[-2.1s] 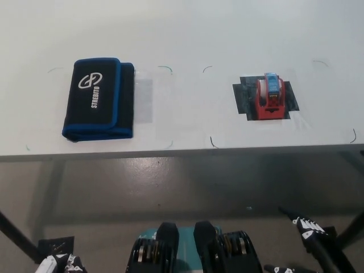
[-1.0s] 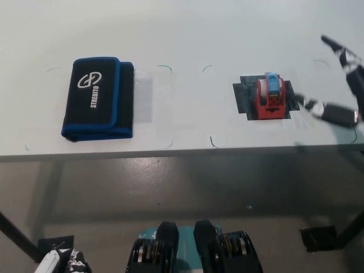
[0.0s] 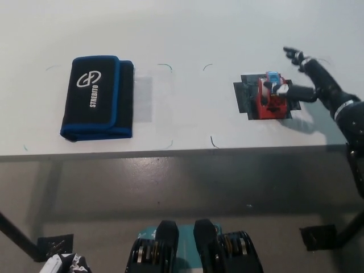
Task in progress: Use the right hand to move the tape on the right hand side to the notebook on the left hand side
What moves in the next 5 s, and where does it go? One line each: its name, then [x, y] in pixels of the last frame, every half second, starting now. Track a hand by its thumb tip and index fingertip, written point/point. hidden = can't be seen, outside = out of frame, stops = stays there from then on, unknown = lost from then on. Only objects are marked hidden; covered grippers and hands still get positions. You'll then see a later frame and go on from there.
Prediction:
red tape dispenser: [271, 97] [271, 97] [267, 97] [248, 99] [213, 104] [212, 105] [212, 105] [212, 105] [211, 105] [206, 105] [203, 105]
right robot hand: [264, 84]/[284, 48] [263, 97]/[281, 69] [258, 98]/[274, 72] [232, 96]/[246, 71] [191, 93]/[204, 63] [177, 94]/[191, 62] [191, 82]/[202, 50] [218, 78]/[229, 50] [222, 99]/[234, 75] [214, 98]/[228, 75] [203, 100]/[221, 76]
left robot hand: outside outside outside outside outside [84, 272]/[93, 268] [85, 271]/[92, 268] [85, 271]/[92, 268] [85, 269]/[93, 266] [86, 265]/[93, 263] [86, 262]/[93, 262]

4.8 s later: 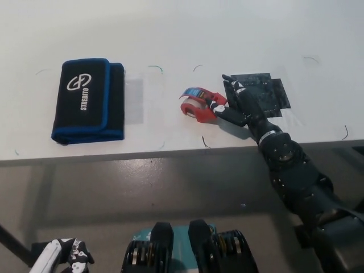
red tape dispenser: [203, 105] [202, 105] [184, 104] [178, 103] [174, 103] [161, 107] [160, 109] [162, 109] stops
right robot hand: [206, 100]/[223, 76] [199, 102]/[217, 76] [175, 106]/[191, 81] [165, 108]/[183, 83] [161, 109]/[178, 84] [148, 114]/[164, 88] [148, 115]/[163, 88] [195, 101]/[208, 69] [238, 137]/[253, 95] [264, 230]/[279, 169] [272, 262]/[287, 199]

